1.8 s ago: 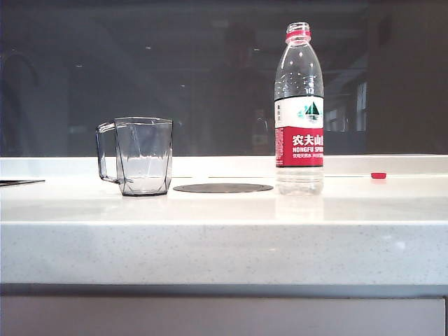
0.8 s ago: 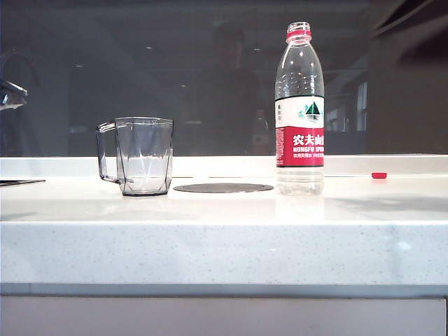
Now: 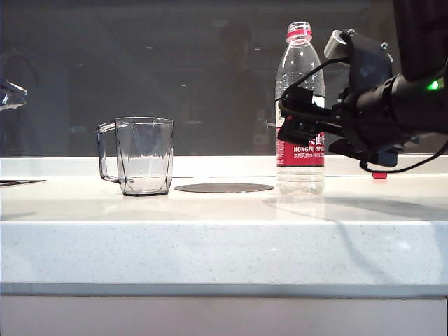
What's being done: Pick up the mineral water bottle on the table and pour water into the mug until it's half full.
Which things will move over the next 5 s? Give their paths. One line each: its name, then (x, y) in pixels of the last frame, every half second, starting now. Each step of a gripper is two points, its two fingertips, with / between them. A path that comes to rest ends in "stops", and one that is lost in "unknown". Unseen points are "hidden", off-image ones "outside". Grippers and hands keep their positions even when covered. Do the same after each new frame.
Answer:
clear water bottle with red and white label: (300, 112) (300, 112) (300, 112) (300, 112) (299, 112) (291, 111) (275, 102) (243, 96) (231, 103) stops
robot's left gripper: (11, 102)/(11, 102) (11, 102)/(11, 102) (11, 102)/(11, 102) (11, 102)/(11, 102) (11, 103)/(11, 103) (3, 105)/(3, 105) outside outside outside outside outside
robot's right gripper: (281, 134)/(330, 146) (274, 143)/(322, 154) (273, 134)/(321, 145) (272, 132)/(320, 143) (278, 133)/(314, 141) (278, 134)/(314, 140) (260, 125)/(294, 118) (228, 126)/(254, 106) (236, 133)/(256, 106) (242, 133)/(257, 103) (241, 128)/(253, 96)

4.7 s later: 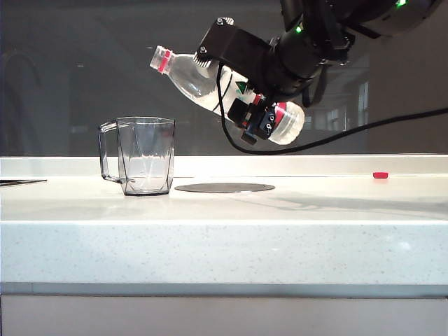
clear water bottle with red and white label: (230, 97) (229, 103) (234, 107) (240, 108) (241, 102) (242, 102) (242, 101) (242, 98) (237, 95) (236, 89) (249, 76)
robot's right gripper: (239, 123)/(255, 92) (241, 127)/(251, 94) (249, 128)/(254, 94) (255, 128)/(258, 93) (257, 120)/(259, 85) (258, 118)/(258, 83) (260, 118)/(260, 82) (260, 115)/(260, 80) (255, 115)/(258, 79) (243, 112)/(256, 79) (244, 104)/(272, 80)

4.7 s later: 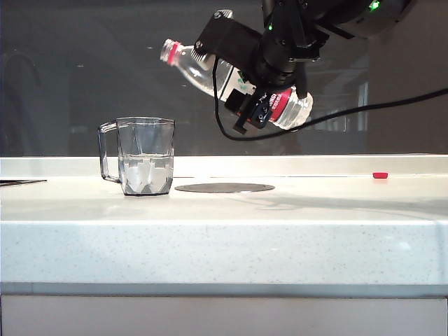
clear water bottle with red and white label: (239, 86) (258, 66) (284, 82) (309, 102) (327, 109) (324, 113) (329, 113) stops
robot's right gripper: (247, 110)/(266, 80) (245, 87)/(281, 78) (254, 106)/(289, 110) (295, 126)/(333, 133) (304, 133)/(341, 140) (297, 133)/(347, 142) (317, 118)/(371, 133) (316, 71)/(342, 84) (370, 26)/(371, 26) (388, 27)/(388, 28) outside

